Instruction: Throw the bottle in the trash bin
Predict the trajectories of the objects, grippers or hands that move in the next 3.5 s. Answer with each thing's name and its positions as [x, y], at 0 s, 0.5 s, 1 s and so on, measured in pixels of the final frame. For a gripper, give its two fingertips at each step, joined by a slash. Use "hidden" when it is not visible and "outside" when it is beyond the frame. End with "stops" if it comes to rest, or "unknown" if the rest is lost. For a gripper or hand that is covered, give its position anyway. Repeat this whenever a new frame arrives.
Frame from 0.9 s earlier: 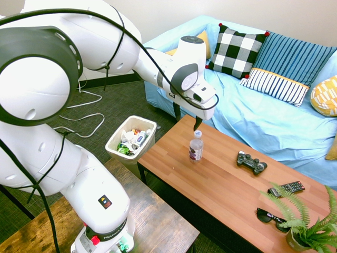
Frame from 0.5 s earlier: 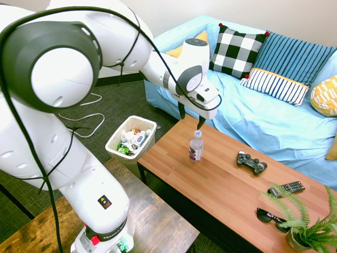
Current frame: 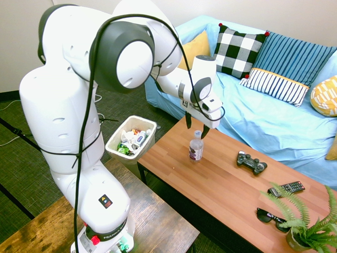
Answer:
clear plastic bottle with purple label: [196, 148] [196, 148] [196, 148] [188, 139] [175, 126] [163, 112] [150, 111] [138, 113]
gripper: [204, 138]/[192, 128] [204, 144]/[193, 135] [206, 143]/[195, 134] [204, 140]/[198, 135] [199, 121]/[194, 118] [163, 99]/[158, 98] [139, 100]/[135, 99] [129, 104]/[125, 104]

